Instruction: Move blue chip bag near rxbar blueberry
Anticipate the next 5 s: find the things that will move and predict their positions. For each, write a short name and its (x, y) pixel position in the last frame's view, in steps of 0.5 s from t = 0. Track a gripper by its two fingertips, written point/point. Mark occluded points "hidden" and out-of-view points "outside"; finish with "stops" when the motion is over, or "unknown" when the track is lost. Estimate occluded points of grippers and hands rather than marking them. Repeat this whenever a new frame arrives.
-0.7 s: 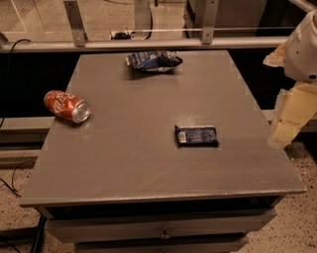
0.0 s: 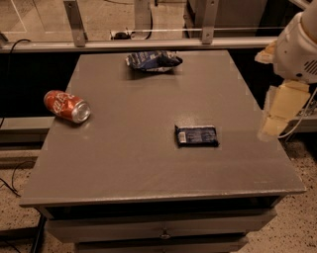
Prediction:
robot gripper with yellow fingers: (264, 137)/(257, 59) (233, 115)/(234, 45) (202, 92)/(211, 32) (194, 88)/(208, 32) (187, 84)/(206, 33) (172, 78)/(195, 37) (161, 74)/(184, 42) (153, 70)/(173, 48) (155, 64)/(166, 52) (160, 58)/(164, 53) (167, 53)/(170, 49)

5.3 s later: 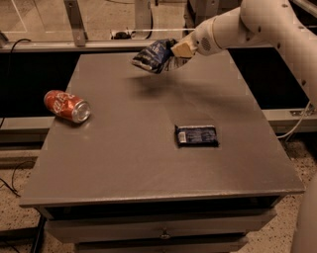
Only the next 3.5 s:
blue chip bag: (161, 56) (172, 72) (182, 88) (189, 99) (191, 100) stops
robot gripper with yellow fingers: (172, 50)/(175, 46) (183, 64)/(187, 58) (195, 79)/(199, 71) (202, 91)/(207, 81) (200, 98)/(205, 81) (208, 102)/(217, 76) (236, 99)/(256, 60) (263, 95)/(295, 43)

